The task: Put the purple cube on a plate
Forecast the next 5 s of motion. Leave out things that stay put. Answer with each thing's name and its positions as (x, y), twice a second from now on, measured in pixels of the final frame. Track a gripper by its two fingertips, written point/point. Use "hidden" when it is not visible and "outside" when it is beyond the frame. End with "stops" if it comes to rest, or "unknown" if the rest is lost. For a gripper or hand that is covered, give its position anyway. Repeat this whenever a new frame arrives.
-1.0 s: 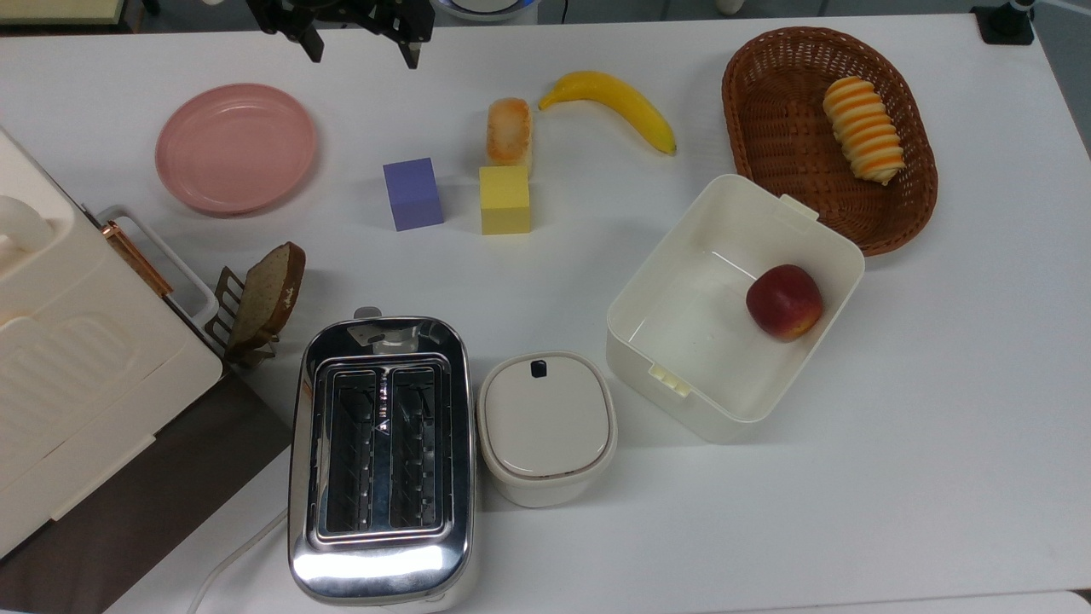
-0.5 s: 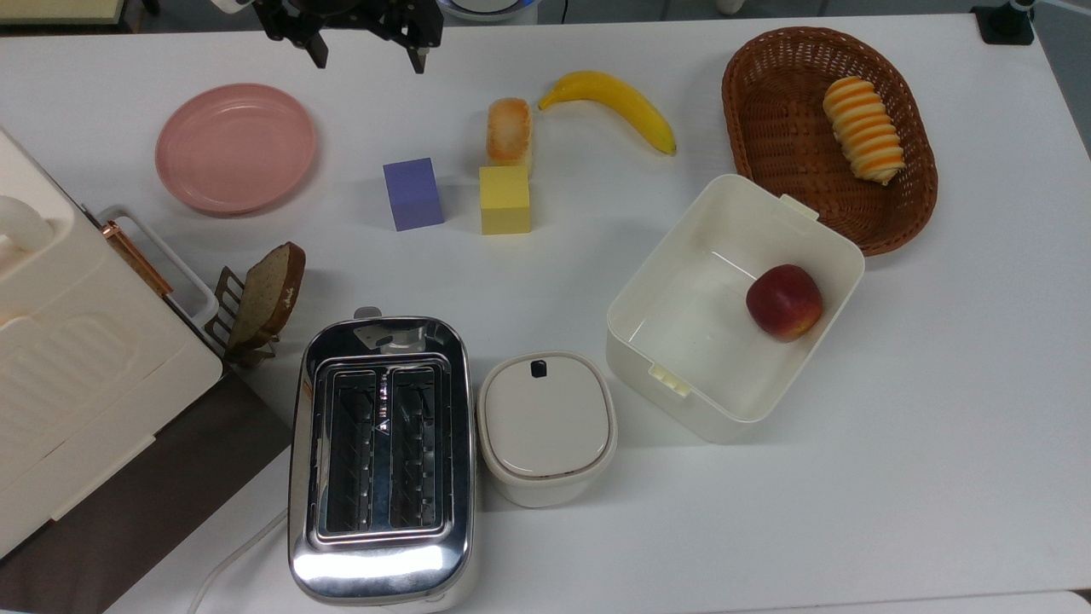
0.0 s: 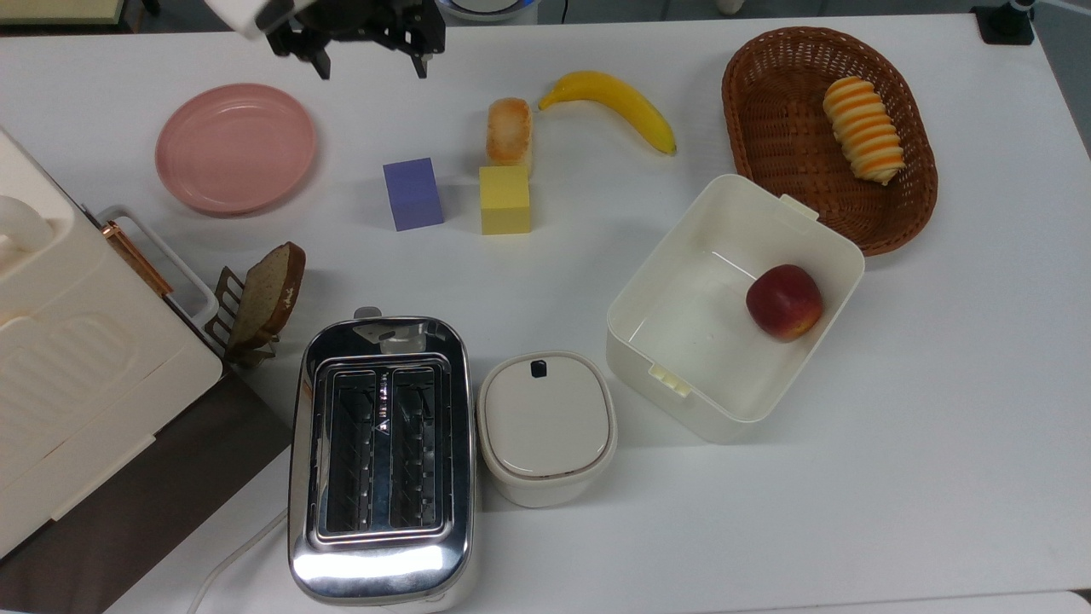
purple cube: (413, 193) (413, 193) (413, 193) (416, 194) (425, 198) (430, 198) (426, 199) (387, 178) (275, 117) (256, 127) (263, 144)
gripper: (332, 73)/(418, 71) (337, 155)/(414, 151) (338, 173)/(411, 166) (351, 173)/(421, 165) (373, 182)/(441, 173) (387, 185)/(455, 174) (384, 207)/(451, 197) (384, 204)/(430, 198) (266, 133)/(314, 129) (223, 137)/(269, 134) (199, 126)/(272, 122)

